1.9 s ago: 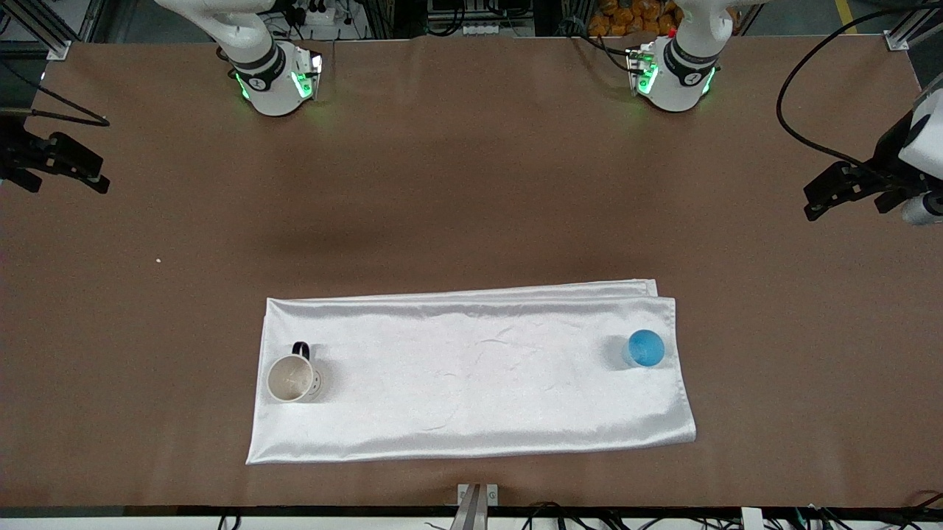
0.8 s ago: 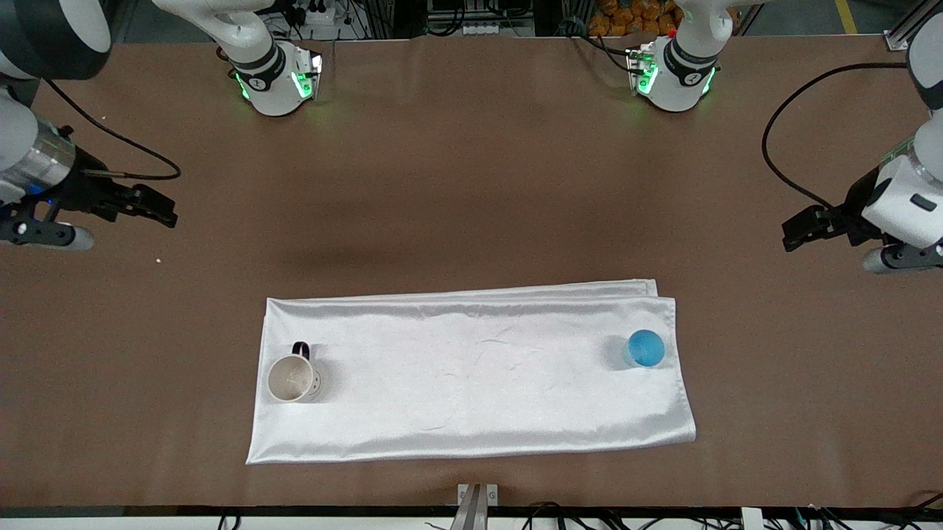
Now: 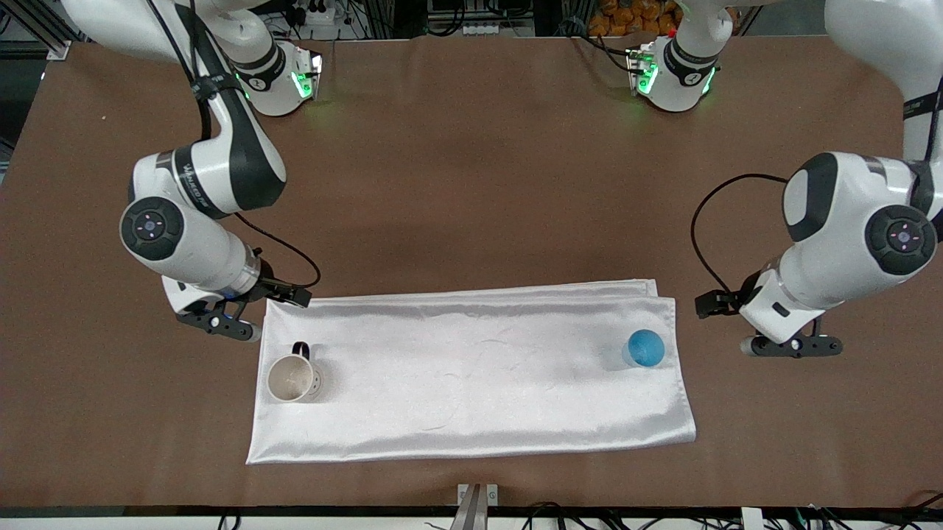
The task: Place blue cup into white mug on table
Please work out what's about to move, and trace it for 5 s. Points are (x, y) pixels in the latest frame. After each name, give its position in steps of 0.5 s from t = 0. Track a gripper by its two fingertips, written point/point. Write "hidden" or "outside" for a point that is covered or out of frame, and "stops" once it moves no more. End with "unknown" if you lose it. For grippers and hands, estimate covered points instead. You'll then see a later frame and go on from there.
white mug with dark handle: (293, 377) (293, 377) (293, 377) (293, 377) (293, 377) (296, 378) (295, 378) (307, 375) (356, 356) (387, 316) (390, 279)
blue cup: (644, 349) (644, 349) (644, 349) (644, 349) (644, 349) (644, 349) (645, 342) (645, 344) (652, 348) (665, 346) (680, 332)
robot's left gripper: (701, 315)/(750, 314) (671, 337)/(715, 338) (650, 341)/(693, 341) (646, 341)/(687, 341) (646, 341)/(681, 341) (648, 341)/(674, 341) (658, 342)/(662, 342) (658, 343)/(660, 343) (666, 349)/(668, 348) (681, 345)/(683, 345) (697, 332)/(698, 332)
robot's right gripper: (259, 290)/(302, 302) (283, 305)/(325, 316) (296, 314)/(336, 325) (285, 321)/(322, 335) (285, 332)/(320, 347) (294, 346)/(327, 363) (309, 354)/(319, 359) (315, 356)/(318, 358) (366, 332)/(370, 333) (388, 290)/(392, 290) (393, 253)/(397, 252)

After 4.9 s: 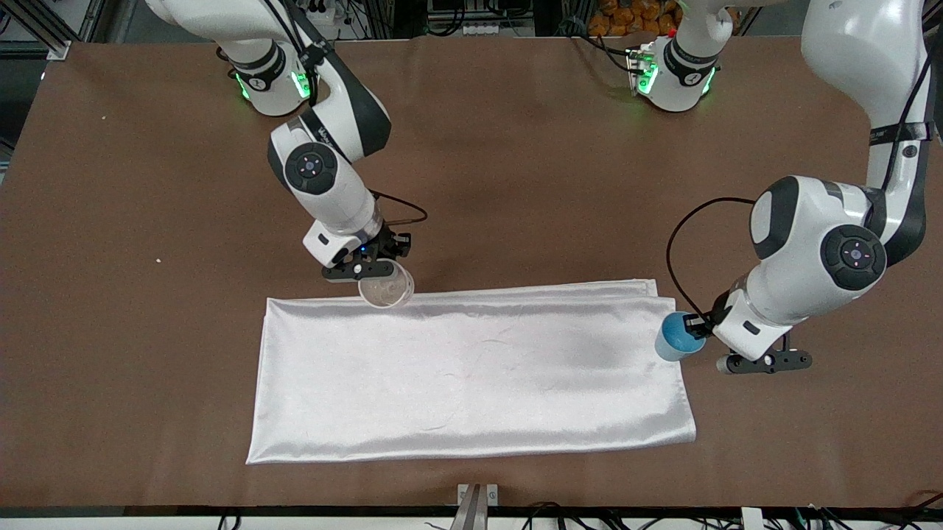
white mug with dark handle: (386, 283) (407, 262) (417, 259) stops
blue cup: (679, 336) (681, 315) (693, 314) (704, 314) (706, 314) (686, 310) (656, 301) (573, 262) (488, 216) (441, 221) (423, 239)
robot's left gripper: (696, 335)/(698, 335) (699, 314)/(701, 314) (715, 312)/(717, 312) (724, 313)/(726, 313) (728, 314)/(729, 314) (722, 314)/(724, 314) (676, 303)/(678, 302) (594, 266)/(595, 266) (506, 209)/(508, 210) (457, 214)/(459, 214) (435, 228)/(437, 228)
robot's right gripper: (387, 258)/(391, 258) (406, 239)/(410, 239) (409, 238)/(413, 237) (424, 238)/(428, 237) (421, 242)/(429, 242) (406, 239)/(440, 242) (393, 229)/(435, 234) (322, 265)/(369, 267) (238, 300)/(286, 298) (181, 307)/(230, 305) (136, 275)/(194, 274)

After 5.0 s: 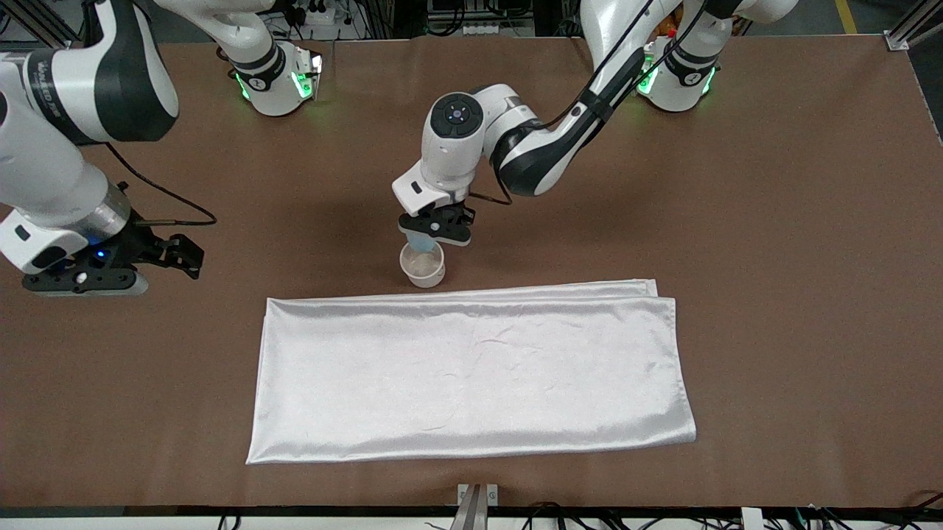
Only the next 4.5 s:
blue cup: (423, 239) (423, 248) (423, 258) stops
robot's left gripper: (435, 228)/(437, 228) (435, 240)/(437, 240) (434, 242)/(440, 243) (414, 240)/(450, 248) (497, 247)/(551, 247) (662, 257)/(722, 254) (717, 263)/(774, 255) (750, 248)/(808, 239) (767, 239)/(826, 230) (776, 229)/(838, 223)
robot's right gripper: (136, 275)/(194, 274) (115, 223)/(174, 219) (82, 208)/(142, 202) (57, 205)/(117, 202) (48, 204)/(111, 202) stops

